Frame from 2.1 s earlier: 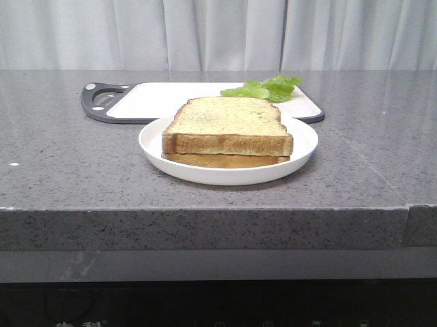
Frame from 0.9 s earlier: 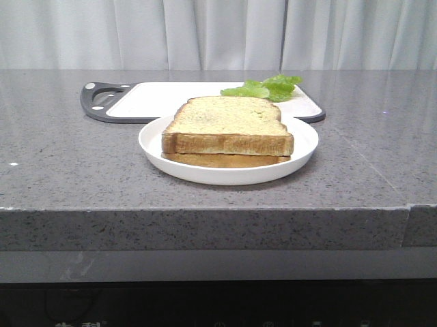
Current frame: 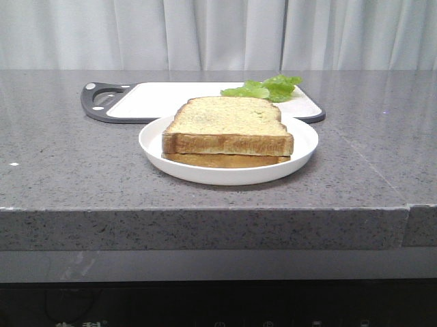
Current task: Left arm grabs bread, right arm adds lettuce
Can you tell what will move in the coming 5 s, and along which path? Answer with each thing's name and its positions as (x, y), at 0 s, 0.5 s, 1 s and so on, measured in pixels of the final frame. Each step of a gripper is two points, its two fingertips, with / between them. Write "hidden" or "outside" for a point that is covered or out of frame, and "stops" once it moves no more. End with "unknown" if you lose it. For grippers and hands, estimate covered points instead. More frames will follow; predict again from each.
slice of bread: (227, 127) (227, 127) (227, 127) (227, 127) (227, 127) (227, 127) (225, 126) (162, 60) (104, 47) (54, 55) (15, 62)
robot's left gripper: outside outside outside (131, 76)/(165, 58) (178, 125)/(209, 109) (189, 123)/(203, 115) (194, 120)/(197, 119) (147, 6)/(150, 4) outside outside outside
robot's right gripper: outside outside outside outside outside outside outside outside outside (337, 41)/(364, 53) (284, 69)/(303, 82)

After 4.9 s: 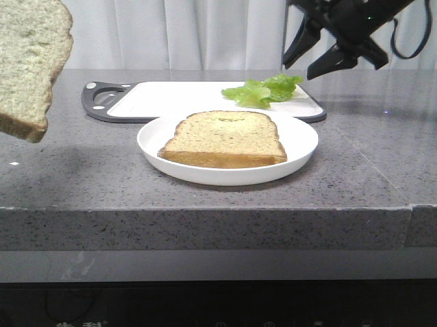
slice of bread: (15, 61) (14, 63) (13, 65) (12, 67) (12, 67) (12, 67) (12, 67) (66, 44) (171, 45) (227, 85) (227, 96)
green lettuce leaf: (263, 91) (266, 61) (269, 31) (271, 2) (229, 33) (211, 53) (219, 121) (223, 124) (222, 126) (221, 129) (222, 131)
robot's left gripper: outside outside outside outside outside outside outside outside (147, 2)/outside (191, 85)/(193, 82) (178, 93)/(198, 65)
robot's right gripper: (287, 60)/(307, 74) (275, 78)/(293, 91) (274, 62)/(275, 63) outside outside (232, 15)/(233, 18) (235, 90)/(248, 109) (260, 59)/(292, 85) outside outside outside/(427, 14)

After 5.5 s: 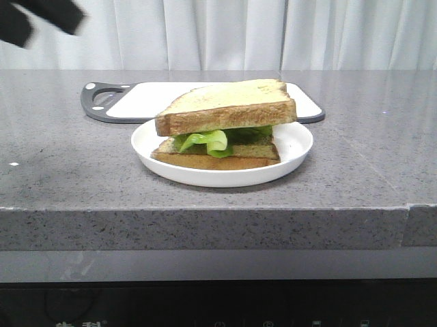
robot's left gripper: (35, 36)/(65, 19) outside outside stops

